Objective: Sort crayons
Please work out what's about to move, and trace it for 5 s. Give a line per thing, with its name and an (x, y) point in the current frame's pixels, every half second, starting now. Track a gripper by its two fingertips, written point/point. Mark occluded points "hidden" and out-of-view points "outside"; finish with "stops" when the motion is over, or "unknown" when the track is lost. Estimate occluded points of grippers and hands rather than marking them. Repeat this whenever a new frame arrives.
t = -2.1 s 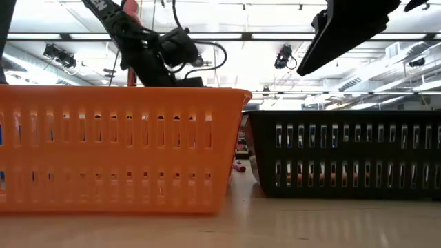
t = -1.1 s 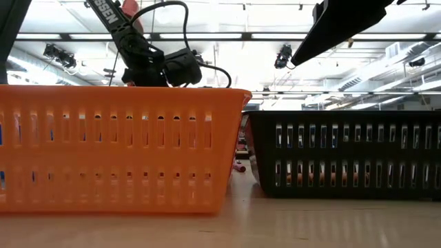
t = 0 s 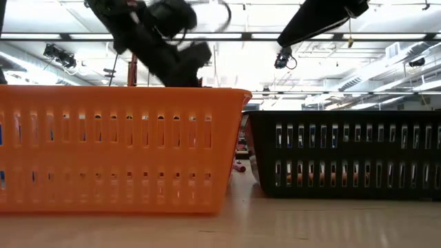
orange crayon: hidden (259, 21) (252, 6) hidden hidden hidden (320, 29) (346, 71) (364, 99) hidden hidden
robot's left gripper: (215, 120)/(216, 120) (248, 54)/(248, 53) (256, 15)/(256, 14) outside outside (250, 36)/(250, 28) (227, 83)/(226, 78) (212, 102)/(211, 98) (209, 105)/(208, 101) (206, 105)/(207, 107) (187, 139)/(188, 141)
robot's right gripper: (281, 45)/(283, 46) (283, 23)/(288, 27) outside outside outside outside outside (377, 114)/(373, 117) (379, 127)/(364, 134) (314, 89)/(307, 91) (280, 120)/(278, 120)

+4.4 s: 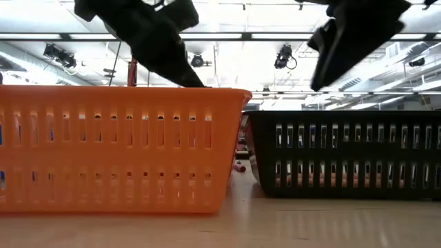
robot's left gripper: (206, 99)/(207, 100) (192, 136)/(193, 138) (148, 155)/(144, 156) (94, 156)/(85, 158) (98, 158)/(86, 159) (101, 167)/(89, 170) (115, 168)/(106, 171) (112, 173)/(108, 174) (114, 170)/(112, 171) (145, 143)/(144, 143) (198, 104)/(198, 104)
robot's right gripper: (324, 87)/(316, 91) (286, 116)/(283, 115) (261, 122)/(261, 121) (243, 104)/(244, 104) (243, 104)/(243, 105) (243, 104)/(243, 105) (243, 104)/(243, 105) (243, 103)/(243, 104) (243, 103)/(243, 105) (241, 99)/(241, 101) (229, 55)/(230, 61)

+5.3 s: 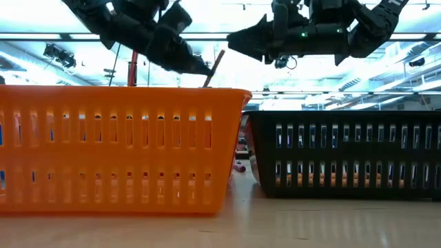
orange crayon: (213, 70) (231, 35) (236, 32) (236, 40) (253, 52) (292, 69) (328, 106) hidden hidden hidden hidden
robot's left gripper: (214, 79)/(214, 79) (232, 48)/(232, 48) (238, 44)/(238, 43) (233, 70)/(233, 69) (213, 104)/(214, 103) (203, 85)/(202, 84) (196, 90)/(194, 90) (185, 103)/(182, 103) (147, 133)/(142, 133) (119, 151)/(112, 153) (104, 172)/(97, 174)
robot's right gripper: (228, 37)/(229, 44) (228, 24)/(229, 31) (228, 26)/(229, 29) (228, 35)/(228, 36) (236, 46)/(235, 49) (277, 62)/(274, 67) (325, 90)/(322, 96) (332, 89)/(323, 106) (275, 78)/(270, 85) (261, 73)/(257, 77) (256, 71)/(253, 74)

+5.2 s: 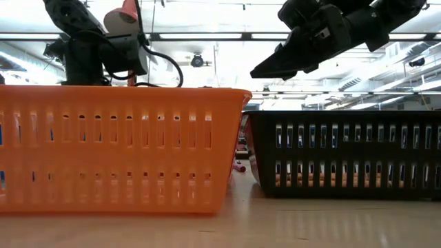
orange crayon: hidden hidden hidden (217, 80) (225, 54) (241, 45) (268, 61) (296, 78) (324, 96) (342, 105) (321, 80)
robot's left gripper: (101, 173)/(98, 174) (115, 166)/(115, 167) (195, 120)/(194, 120) (219, 91)/(218, 91) (230, 57)/(230, 57) (234, 60)/(234, 59) (219, 94)/(217, 94) (180, 127)/(175, 128) (146, 136)/(140, 136) (114, 145)/(105, 141) (89, 149)/(77, 143)
robot's right gripper: (256, 70)/(252, 74) (256, 69)/(252, 73) (240, 65)/(238, 67) (227, 48)/(228, 51) (226, 27)/(226, 31) (226, 36)/(226, 37) (228, 51)/(228, 52) (284, 66)/(280, 70) (328, 96)/(322, 103) (343, 90)/(331, 106) (321, 37)/(308, 52)

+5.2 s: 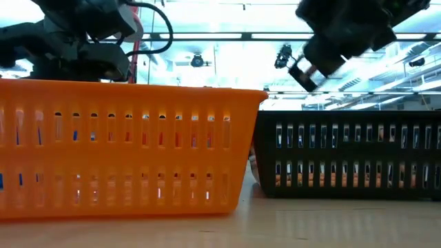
long orange crayon: hidden hidden hidden hidden hidden hidden hidden (203, 15) (212, 2) (225, 1) (238, 1)
robot's left gripper: (82, 150)/(69, 144) (88, 154)/(77, 151) (71, 163)/(57, 162) (66, 178)/(54, 181) (63, 179)/(61, 180) (105, 157)/(104, 157) (169, 112)/(169, 112) (206, 29)/(206, 28) (214, 7)/(214, 5) (240, 6)/(241, 4) (244, 3)/(245, 1)
robot's right gripper: (327, 38)/(313, 53) (379, 91)/(368, 102) (352, 67)/(343, 79) (364, 66)/(354, 78) (382, 38)/(369, 53) (315, 23)/(309, 34) (261, 21)/(260, 29) outside outside outside outside

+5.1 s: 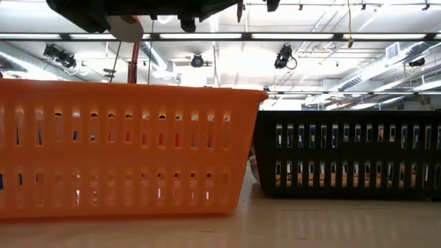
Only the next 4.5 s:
long orange crayon: (240, 1) (275, 25) (341, 56) (394, 86) (378, 100) (367, 103) hidden hidden hidden hidden
black plastic basket: (347, 154) (347, 154) (347, 154) (348, 154) (351, 154) (356, 153) (360, 153) stops
robot's left gripper: (244, 4)/(245, 1) (241, 39)/(244, 35) (217, 31)/(218, 26) (215, 36)/(216, 31) stops
robot's right gripper: outside (232, 9)/(232, 10) (285, 4)/(283, 7) (318, 65)/(315, 68) (334, 103)/(331, 104) (336, 129)/(333, 130) (335, 101)/(330, 103) (344, 132)/(340, 133) (324, 117)/(321, 119) (378, 139)/(357, 146)

